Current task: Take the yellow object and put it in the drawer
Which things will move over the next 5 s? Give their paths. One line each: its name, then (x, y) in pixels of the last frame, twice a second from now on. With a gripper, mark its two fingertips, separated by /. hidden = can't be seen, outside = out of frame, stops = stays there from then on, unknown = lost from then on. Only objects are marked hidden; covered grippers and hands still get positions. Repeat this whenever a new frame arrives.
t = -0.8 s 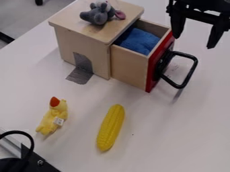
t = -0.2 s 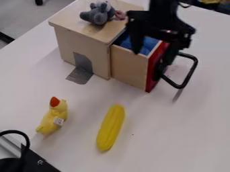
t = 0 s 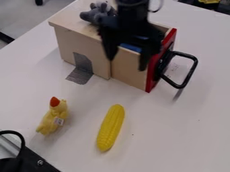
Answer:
yellow plush duck: (53, 117) (53, 117) (53, 117) (53, 117) (52, 116) (55, 116) (77, 95) (105, 66) (139, 33) (143, 29) (144, 48)
black robot gripper: (111, 60)/(142, 70) (68, 84)/(98, 93) (50, 100)/(78, 108) (41, 114)/(68, 122) (42, 117)/(69, 124) (49, 117)/(69, 123) (70, 96)/(89, 100) (97, 66)/(118, 69) (132, 32)/(151, 36) (134, 30)/(157, 33) (131, 29)/(161, 33)

